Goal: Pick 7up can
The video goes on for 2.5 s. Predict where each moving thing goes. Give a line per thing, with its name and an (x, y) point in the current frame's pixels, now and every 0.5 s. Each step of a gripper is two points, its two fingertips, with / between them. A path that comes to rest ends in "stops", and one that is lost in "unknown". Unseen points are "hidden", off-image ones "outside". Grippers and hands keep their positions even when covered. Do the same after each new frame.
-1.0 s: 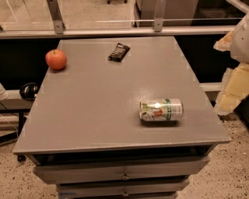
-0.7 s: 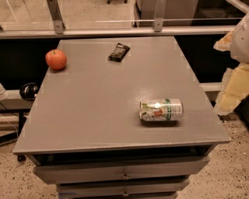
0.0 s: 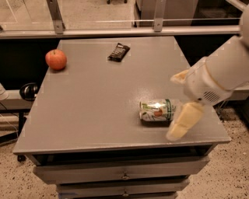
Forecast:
white and green 7up can: (161, 110) (160, 111) (156, 115) (156, 114) (153, 108) (151, 102)
robot gripper: (170, 139)/(171, 79) (145, 143)/(149, 91) (134, 138)/(138, 98) (133, 128)/(136, 101) (131, 120)/(134, 97) (130, 113)/(133, 91)

